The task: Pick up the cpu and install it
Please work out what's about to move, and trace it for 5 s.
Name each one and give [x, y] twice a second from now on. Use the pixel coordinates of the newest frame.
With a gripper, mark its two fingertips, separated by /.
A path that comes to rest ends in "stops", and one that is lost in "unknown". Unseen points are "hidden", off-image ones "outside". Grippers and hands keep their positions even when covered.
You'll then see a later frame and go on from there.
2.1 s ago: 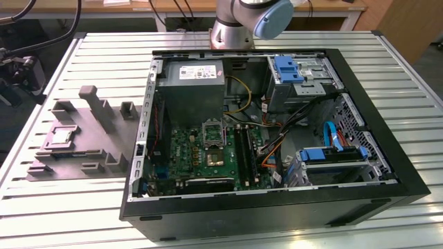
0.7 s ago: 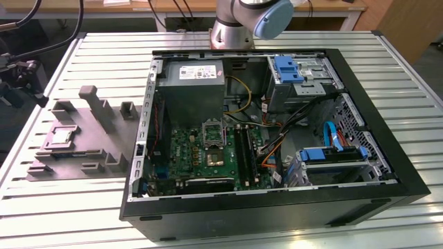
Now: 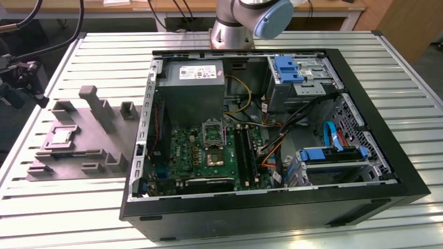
gripper: [47, 112]/[26, 113] [47, 112]/[26, 113] [48, 112]/[26, 114] [49, 114]/[28, 116] [51, 118]/[30, 119] [53, 120]/[33, 122] [56, 121]/[35, 122] stops

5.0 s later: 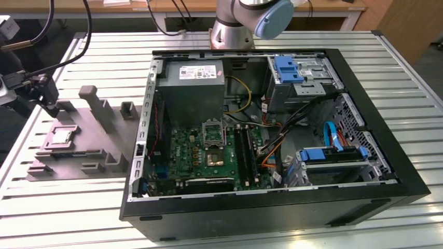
gripper: [58, 121]/[34, 123] [57, 121]/[33, 123] [57, 122]/[33, 123] [57, 122]/[33, 123] [59, 121]/[31, 123] [60, 121]/[29, 123] [62, 123]/[33, 125] [64, 126]/[38, 128] [66, 130]/[40, 132] [67, 133]/[42, 135] [69, 135]/[44, 137]

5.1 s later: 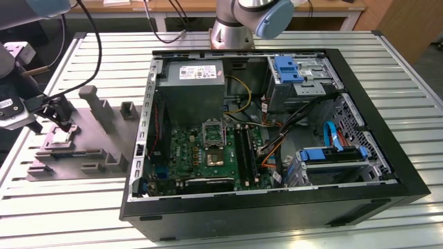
gripper: [70, 136]/[45, 138] [72, 138]/[47, 140] [72, 138]/[47, 140] [74, 139]/[49, 141] [75, 140]/[51, 142] stops

